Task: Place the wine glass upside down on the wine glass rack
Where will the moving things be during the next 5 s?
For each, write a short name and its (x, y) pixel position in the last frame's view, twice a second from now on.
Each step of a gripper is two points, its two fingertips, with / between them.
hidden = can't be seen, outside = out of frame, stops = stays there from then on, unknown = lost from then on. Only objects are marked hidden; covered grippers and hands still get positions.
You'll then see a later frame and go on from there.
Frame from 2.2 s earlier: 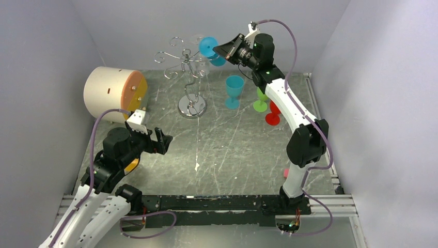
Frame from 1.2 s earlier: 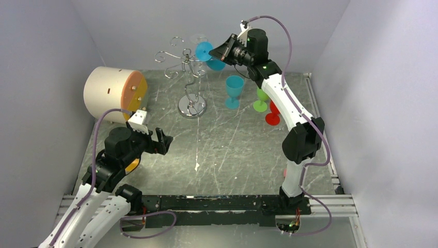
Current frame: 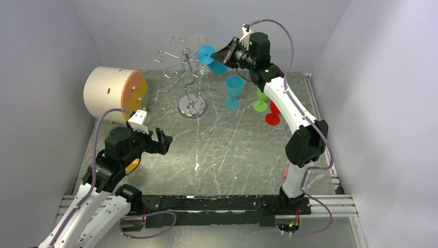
blue wine glass: (212, 60) (215, 60) (215, 60) (217, 59) (219, 57) (217, 56) (216, 52) (217, 51) (218, 56) (216, 60) (210, 64)
robot's right gripper: (212, 56)/(212, 56) (216, 56)/(216, 56) (217, 56)/(218, 56) (221, 53)/(221, 53) (222, 52)/(222, 52) (221, 51)/(221, 51) (220, 44)/(220, 44) (220, 44)/(220, 44) (218, 41)/(219, 43) (217, 42)/(219, 44) (217, 39)/(224, 47)

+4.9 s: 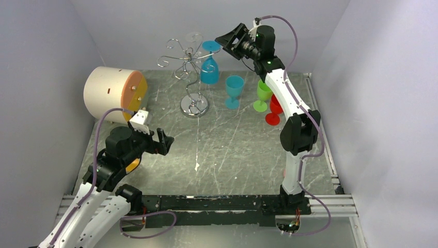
orange wine glass: (125, 157) (125, 157) (125, 157) (126, 156) (127, 154) (142, 139) (159, 140) (166, 145) (171, 143) (186, 123) (211, 100)
robot's left gripper: (154, 132)/(173, 138) (143, 131)/(164, 131) (122, 144)/(135, 132) (122, 149)/(132, 140) (128, 144)/(129, 143) (144, 133)/(145, 133) (160, 141)/(160, 142) (165, 146)/(165, 147) (161, 138)/(168, 144) (138, 121)/(158, 130) (144, 127)/(164, 133)
robot's right gripper: (216, 40)/(223, 47) (224, 45)/(236, 54) (238, 70)/(253, 73) (237, 86)/(250, 87) (212, 105)/(224, 99) (198, 126)/(204, 114) (192, 154)/(191, 142) (187, 157)/(186, 154) (186, 164)/(186, 163) (187, 153)/(187, 152) (207, 108)/(207, 108)

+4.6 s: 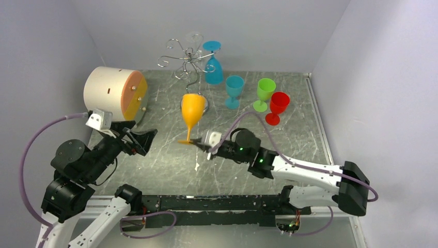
orange wine glass: (192, 115) (219, 95) (232, 84) (231, 77) (226, 76) (222, 76) (218, 75) (216, 74) (214, 75) stops
robot's left gripper: (136, 121)/(156, 128) (146, 129)/(166, 134) (146, 132)/(166, 136) stops
robot's right gripper: (190, 141)/(190, 140) (211, 104)/(212, 103) (234, 75)/(234, 76) (234, 63)/(234, 63) (230, 63)/(230, 64) (225, 62)/(225, 63) (223, 61)/(223, 62) (220, 60)/(220, 60) (218, 61)/(218, 61) stops

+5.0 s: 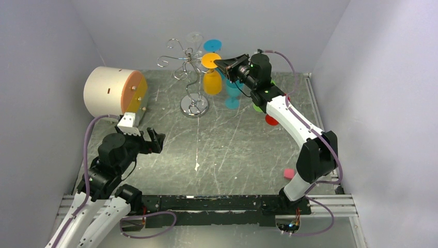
robot's right gripper: (215, 62)/(215, 62) (211, 60)/(211, 61) (210, 61)/(210, 62) (207, 62)/(208, 62) (206, 64)/(207, 65) (208, 66)/(209, 67) (211, 68)/(211, 68) (215, 65)/(215, 65) (216, 67)/(216, 67) (216, 65)/(217, 68) (223, 69)/(228, 79)

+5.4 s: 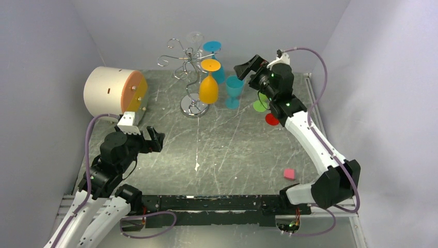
light blue wine glass: (234, 91) (234, 91) (234, 91) (233, 91) (236, 85) (240, 78) (244, 71) (249, 67) (228, 87) (208, 107) (198, 116)
robot's left gripper: (143, 132)/(163, 134) (143, 132)/(163, 134) (143, 132)/(163, 134) (143, 132)/(163, 134) (143, 132)/(164, 134) (144, 132)/(163, 134) (149, 128)/(168, 135) (165, 119)/(178, 138) (167, 116)/(176, 139) (172, 123)/(176, 142) (176, 128)/(178, 141)
robot's right gripper: (236, 67)/(251, 75) (246, 77)/(252, 78) (239, 78)/(246, 79) (239, 80)/(243, 81) (242, 80)/(243, 81) (247, 76)/(247, 76) (263, 63)/(264, 63) (270, 62)/(270, 62) (246, 72)/(246, 71) (213, 95)/(214, 95) (210, 98)/(210, 98)

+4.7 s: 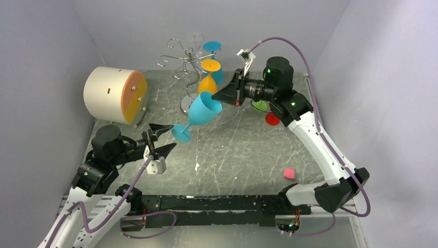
light blue wine glass: (199, 115) (198, 117) (196, 118) (179, 109) (172, 107) (174, 112) (182, 112) (190, 102) (194, 93) (193, 88) (193, 87)
robot's left gripper: (174, 126)/(176, 143) (177, 132)/(178, 139) (177, 137)/(177, 138) (174, 136)/(174, 137) (173, 129)/(173, 129) (176, 131)/(176, 132) (174, 130)/(177, 134) (159, 121)/(175, 135) (158, 127)/(175, 139) stops
robot's right gripper: (212, 96)/(213, 96) (209, 100)/(209, 100) (209, 100)/(214, 96) (219, 102)/(229, 92) (205, 112)/(209, 103) (187, 127)/(189, 120) (186, 128)/(186, 128) (186, 120)/(186, 120) (201, 90)/(201, 90) (204, 76)/(204, 76) (203, 74)/(203, 75)

